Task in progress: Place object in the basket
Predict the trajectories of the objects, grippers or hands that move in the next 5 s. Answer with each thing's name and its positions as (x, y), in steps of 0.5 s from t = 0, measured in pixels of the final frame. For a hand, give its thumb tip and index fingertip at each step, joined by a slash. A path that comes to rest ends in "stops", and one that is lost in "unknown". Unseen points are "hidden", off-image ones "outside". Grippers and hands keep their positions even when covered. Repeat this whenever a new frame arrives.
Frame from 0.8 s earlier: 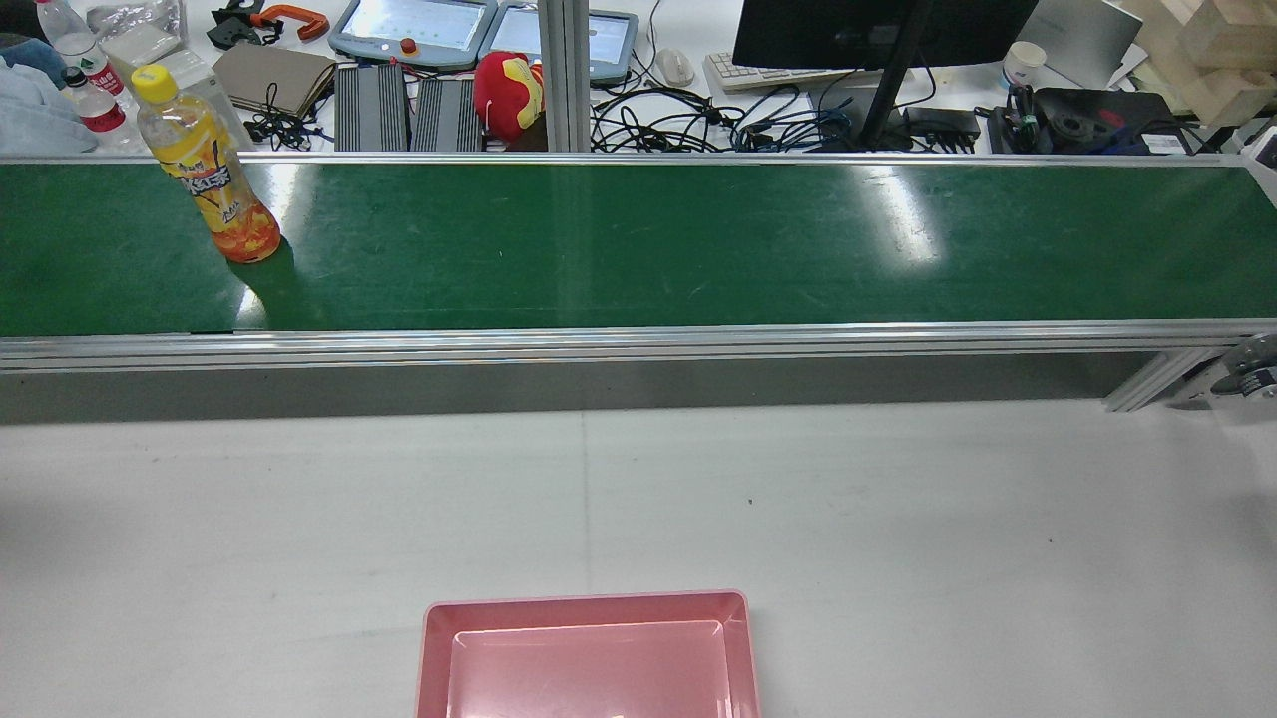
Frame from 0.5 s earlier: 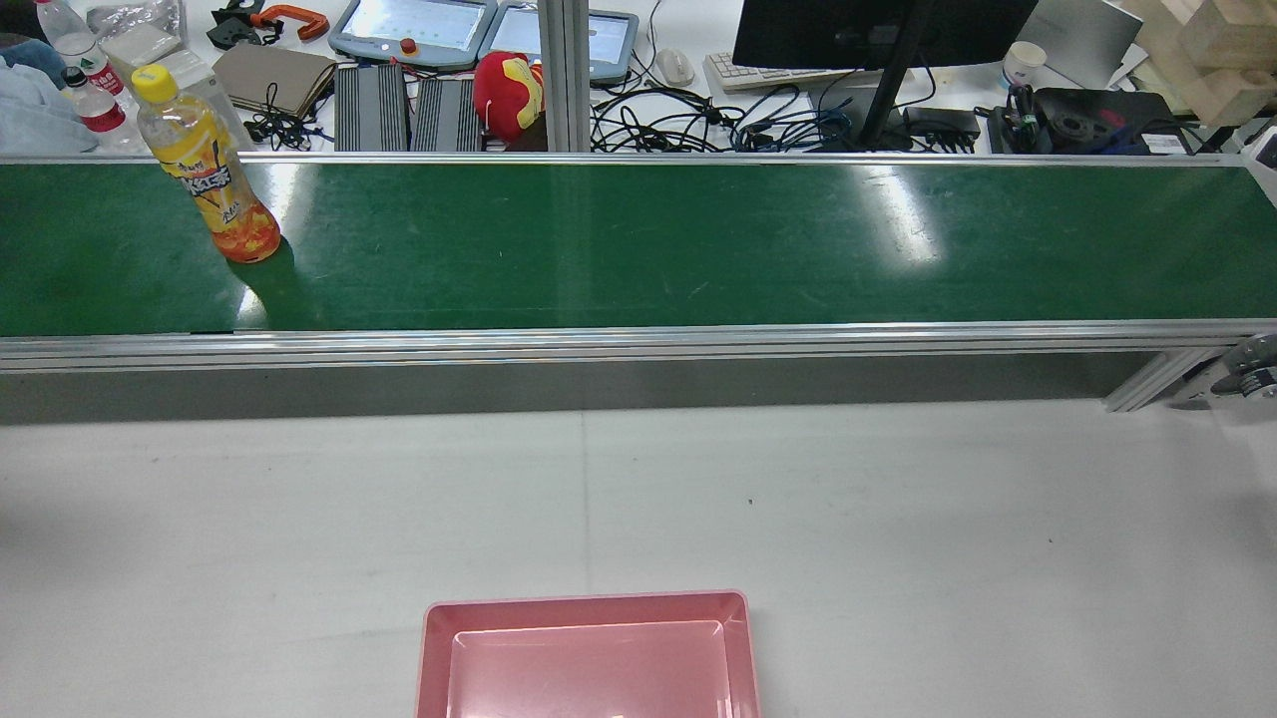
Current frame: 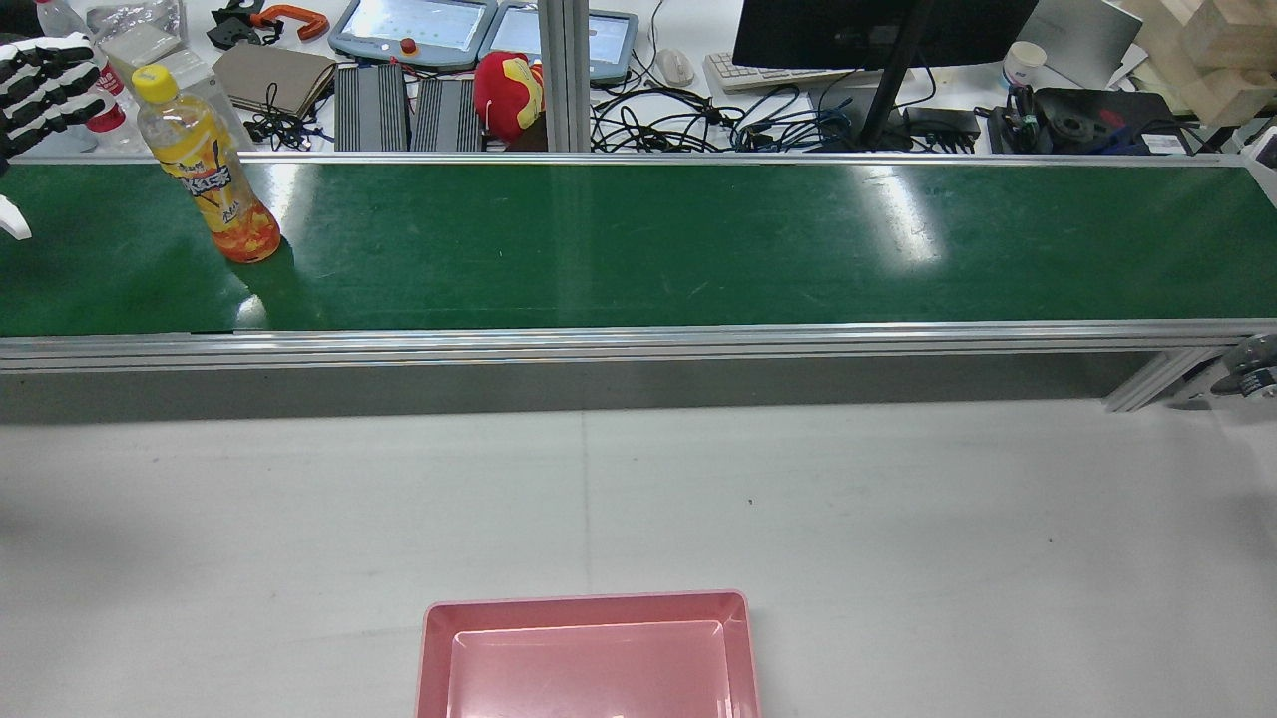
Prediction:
yellow-capped drink bottle: (210, 172) (210, 172) (210, 172) (210, 170) (205, 158) (292, 234) (424, 408) (484, 542) (544, 677) (554, 711) (551, 712)
five-fingered robot hand: (26, 235)/(92, 54) (141, 247)/(188, 73) (188, 249)/(222, 88) (222, 188)/(266, 99) (212, 173)/(239, 144) (292, 265)/(303, 249) (417, 449)/(429, 434) (464, 568)/(511, 560) (511, 688)/(592, 686) (510, 716)/(640, 657) (502, 716)/(659, 607)

